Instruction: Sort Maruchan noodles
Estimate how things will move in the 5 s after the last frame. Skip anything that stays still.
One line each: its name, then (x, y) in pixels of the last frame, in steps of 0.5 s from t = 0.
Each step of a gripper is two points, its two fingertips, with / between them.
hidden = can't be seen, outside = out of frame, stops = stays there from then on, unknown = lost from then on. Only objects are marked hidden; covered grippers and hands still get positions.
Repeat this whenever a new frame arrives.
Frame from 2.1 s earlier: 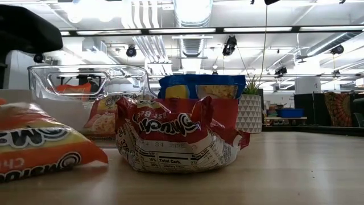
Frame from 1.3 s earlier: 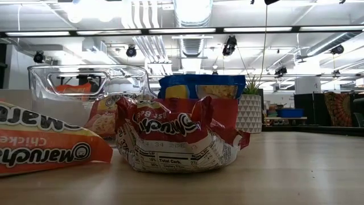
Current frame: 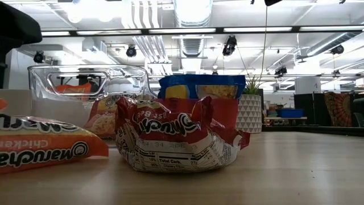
orange chicken Maruchan noodle packet: (35, 145) (24, 130) (28, 57) (23, 89) (17, 122) (13, 146) (13, 146) (10, 120) (20, 22) (33, 56) (25, 77)
robot's left gripper: outside outside outside outside outside outside outside outside (8, 5)/(7, 4) (49, 56)/(49, 56) (27, 76)/(27, 76)

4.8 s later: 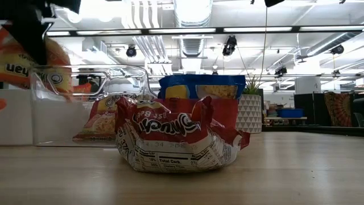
orange chicken Maruchan noodle packet: (30, 65) (19, 95) (14, 108) (13, 90) stops
dark red beef Maruchan noodle packet: (177, 136) (177, 136) (177, 136) (177, 136) (177, 136) (177, 136) (177, 136) (177, 136) (177, 136) (179, 139) (160, 97)
clear plastic bin: (91, 106) (97, 107) (104, 108) stops
robot's left gripper: (42, 63)/(42, 63) (27, 98)/(27, 98) (26, 106)/(26, 107) (36, 71)/(31, 77) outside outside outside outside (19, 3)/outside outside (35, 7)/outside
robot's right gripper: outside outside outside outside (254, 2)/(254, 2) outside outside (266, 39)/(265, 41) (197, 75)/(206, 86) (140, 145)/(166, 131) (152, 127)/(153, 127)

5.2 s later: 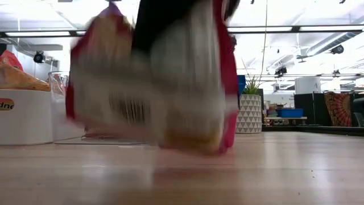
dark red beef Maruchan noodle packet: (152, 80) (181, 0) hidden hidden hidden (126, 91) (123, 106) (123, 108) stops
robot's left gripper: outside outside outside outside outside outside outside (123, 35)/(123, 35) (119, 96)/(119, 96) (111, 106)/(111, 106) (100, 38)/(100, 38)
robot's right gripper: (150, 69)/(150, 69) outside outside (135, 32)/(135, 32) (135, 76)/(135, 76) (125, 71)/(128, 70) (139, 46)/(141, 47) (176, 21)/(176, 21) (211, 29)/(211, 29) (215, 38)/(215, 38) (220, 42)/(220, 42)

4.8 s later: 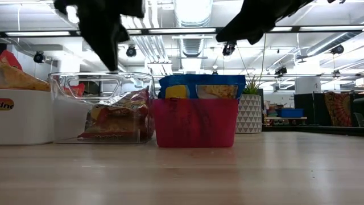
robot's left gripper: (113, 72)/(113, 72) (42, 15)/(41, 13) outside outside outside outside outside outside outside outside outside
robot's right gripper: (216, 40)/(216, 40) (228, 36)/(228, 36) (240, 26)/(240, 26) (237, 18)/(237, 18) (233, 10)/(233, 10) (231, 11)/(231, 11) (230, 16)/(230, 16) (230, 16)/(230, 16) (230, 16)/(229, 16) (223, 21)/(223, 21) (192, 9)/(191, 15)

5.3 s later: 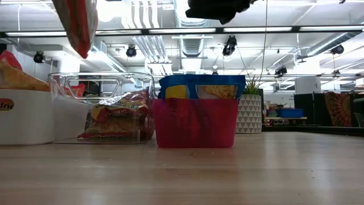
red-orange Maruchan noodle packet: (75, 11) (65, 42) (54, 72) (52, 79) (49, 84) (44, 89) stops
robot's left gripper: outside (71, 31)/(71, 31) (54, 58)/(55, 58) (32, 40)/(30, 37) (49, 82)/(49, 82) (74, 29)/(74, 29) outside (105, 27)/(105, 27) (89, 30)/(89, 30) (90, 45)/(90, 45) (90, 46)/(90, 46)
robot's right gripper: (188, 6)/(186, 15) (189, 10)/(187, 20) (190, 13)/(188, 22) (190, 13)/(188, 23) (198, 28)/(195, 36) (227, 46)/(220, 52) (259, 32)/(251, 39) (274, 30)/(269, 37) (279, 39)/(275, 46) (280, 55)/(276, 61) (280, 60)/(276, 65)

